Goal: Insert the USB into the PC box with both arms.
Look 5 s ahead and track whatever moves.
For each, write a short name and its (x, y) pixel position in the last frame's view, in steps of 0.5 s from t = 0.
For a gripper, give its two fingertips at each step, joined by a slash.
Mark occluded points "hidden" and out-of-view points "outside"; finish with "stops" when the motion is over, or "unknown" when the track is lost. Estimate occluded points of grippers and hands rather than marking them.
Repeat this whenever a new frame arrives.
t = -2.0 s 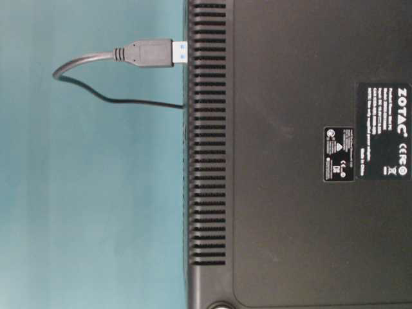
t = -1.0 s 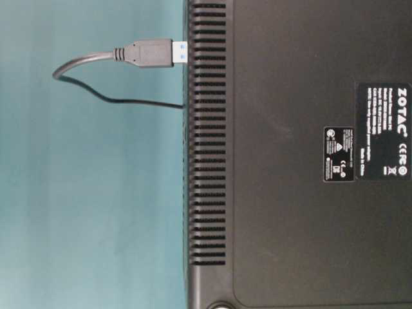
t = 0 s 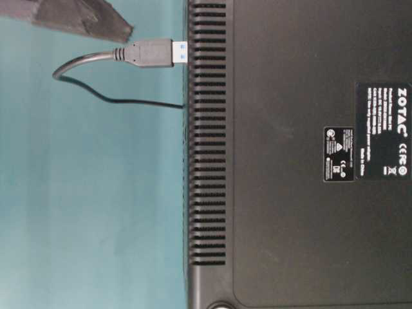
dark gray USB plug: (153, 53) (153, 53) (153, 53) (153, 53) (153, 53) (153, 53) (146, 58) (133, 75) (130, 99) (139, 119) (147, 138)
black robot gripper: (95, 24)/(129, 35) (117, 34)/(141, 39) (139, 44)/(153, 43) (147, 50)/(159, 49) (146, 53)/(161, 55) (145, 56)/(163, 61) (149, 63)/(152, 62) (136, 80)/(138, 77) (135, 103)/(137, 99) (144, 123)/(145, 119) (153, 142)/(153, 138)

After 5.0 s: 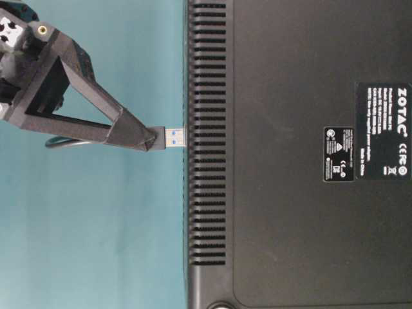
dark gray USB plug: (147, 138) (147, 139) (147, 138) (147, 136) (152, 135) (157, 133) stops
black robot gripper: (153, 142)/(153, 138) (153, 144)/(154, 140) (154, 142)/(154, 138) (156, 140)/(156, 136) (162, 139)/(161, 135) (168, 137)/(167, 134) (169, 138)/(168, 134) (172, 140)/(170, 136) (174, 139)/(172, 135) (178, 135)/(175, 132) (176, 126)/(172, 126)

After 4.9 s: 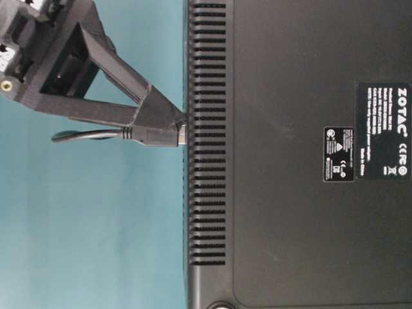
black robot gripper: (183, 124)/(176, 125) (141, 135)/(145, 131) (141, 140)/(144, 136) (144, 140)/(146, 137) (151, 137)/(151, 134) (155, 138)/(155, 136) (157, 139)/(157, 136) (159, 138)/(159, 135) (164, 134)/(163, 132) (173, 127)/(172, 127) (124, 92)/(132, 95)

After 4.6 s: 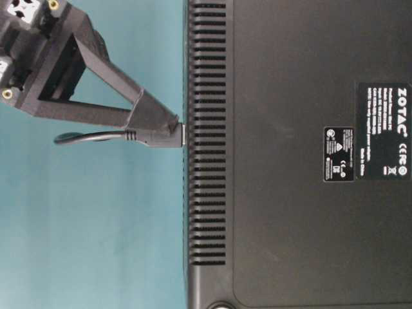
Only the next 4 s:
black robot gripper: (175, 126)/(174, 126) (113, 84)/(123, 88) (50, 42)/(71, 51) (0, 8)/(30, 21) outside outside outside outside outside

